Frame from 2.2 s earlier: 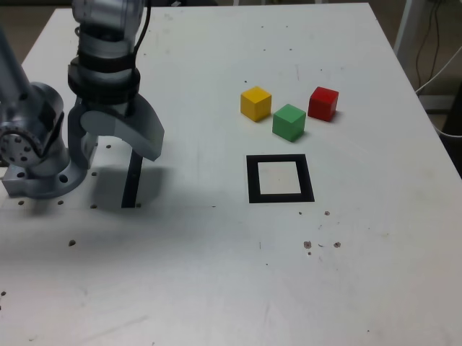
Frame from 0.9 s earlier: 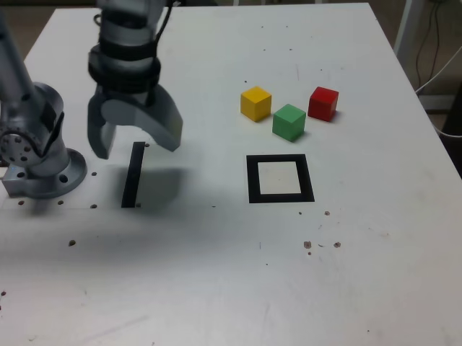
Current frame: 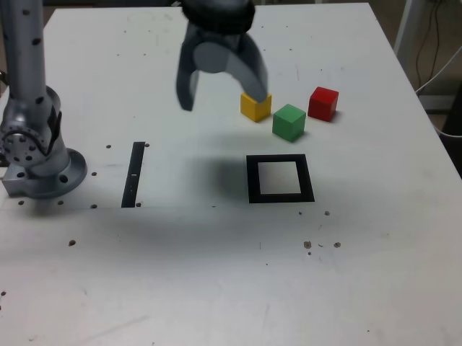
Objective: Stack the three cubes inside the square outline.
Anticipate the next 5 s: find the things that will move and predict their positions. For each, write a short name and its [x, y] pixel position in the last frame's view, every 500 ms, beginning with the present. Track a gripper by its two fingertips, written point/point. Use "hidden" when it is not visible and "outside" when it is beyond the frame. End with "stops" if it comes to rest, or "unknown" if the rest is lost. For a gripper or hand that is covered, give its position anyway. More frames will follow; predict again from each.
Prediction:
red cube: [323, 104] [323, 104] [323, 104] [323, 104] [323, 104] [323, 104] [323, 104] [323, 104] [323, 104] [322, 104] [322, 91]
gripper: [255, 118]/[192, 102] [306, 105]/[246, 90] [338, 98]/[282, 86] [351, 94]/[297, 84] [356, 97]/[302, 86] [356, 103]/[304, 84] [353, 106]/[303, 86] [351, 124]/[305, 103] [331, 117]/[311, 108] stops

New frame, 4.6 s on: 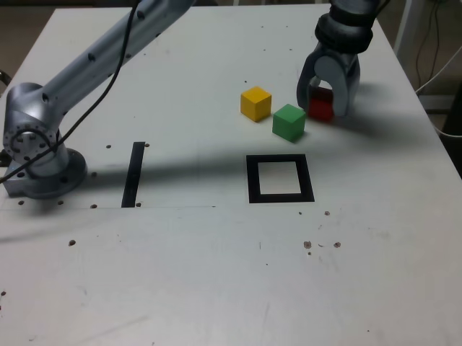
red cube: [322, 104] [321, 88] [307, 83] [284, 85] [274, 101] [273, 127] [272, 153] [273, 168] [275, 172] stops
gripper: [332, 116]/[314, 107] [333, 113]/[314, 104] [325, 85]/[305, 77] [289, 85]/[266, 79] [279, 115]/[255, 111] [275, 146]/[251, 142] [280, 165]/[257, 162] [284, 178]/[261, 175] [316, 183]/[259, 175] [313, 172]/[252, 165] [288, 131]/[229, 124]

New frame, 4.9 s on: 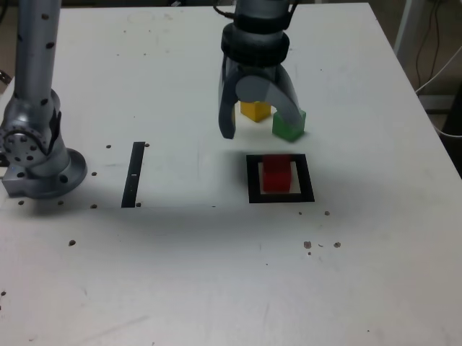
yellow cube: [256, 104] [256, 104] [256, 104] [256, 104] [256, 104] [256, 104] [256, 104] [254, 104] [249, 103] [243, 101] [239, 97]
gripper: [293, 138]/[233, 131] [282, 100]/[226, 93] [280, 87]/[227, 78] [285, 92]/[234, 74] [282, 96]/[237, 72] [282, 105]/[239, 79] [281, 113]/[239, 87] [275, 122]/[236, 97] [255, 112]/[236, 100] [254, 110]/[236, 99] [253, 107]/[235, 96]

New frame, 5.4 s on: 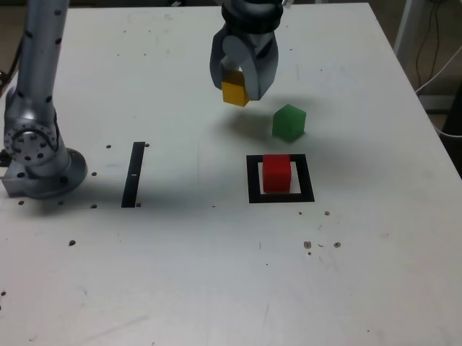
yellow cube: [237, 89] [245, 96] [260, 123] [273, 144] [281, 152] [278, 155] stops
gripper: [253, 99]/[233, 88] [255, 104]/[230, 96] [274, 126]/[248, 120] [284, 151]/[258, 145] [293, 159]/[266, 154] [309, 166]/[261, 154] [316, 163]/[255, 150] [304, 126]/[243, 112] [311, 104]/[255, 89] [318, 104]/[264, 85] [317, 118]/[270, 89]

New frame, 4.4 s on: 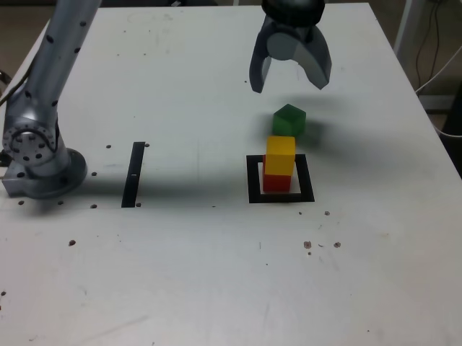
green cube: [289, 123] [289, 123] [289, 123] [289, 123] [288, 123] [284, 121] [278, 119] [270, 90] [271, 92] [275, 108] [277, 122]
gripper: [318, 102]/[264, 85] [320, 118]/[272, 90] [315, 118]/[269, 88] [313, 141]/[271, 111] [292, 133]/[274, 120] [292, 133]/[274, 120] [292, 133]/[274, 120] [284, 102]/[264, 90] [286, 97]/[261, 88] [290, 117]/[263, 111] [290, 133]/[263, 126]

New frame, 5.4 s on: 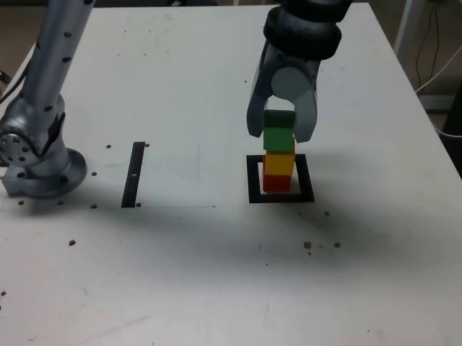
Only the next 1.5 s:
gripper: [309, 145]/[263, 131] [322, 149]/[258, 130] [302, 113]/[234, 97] [222, 102]/[156, 88]

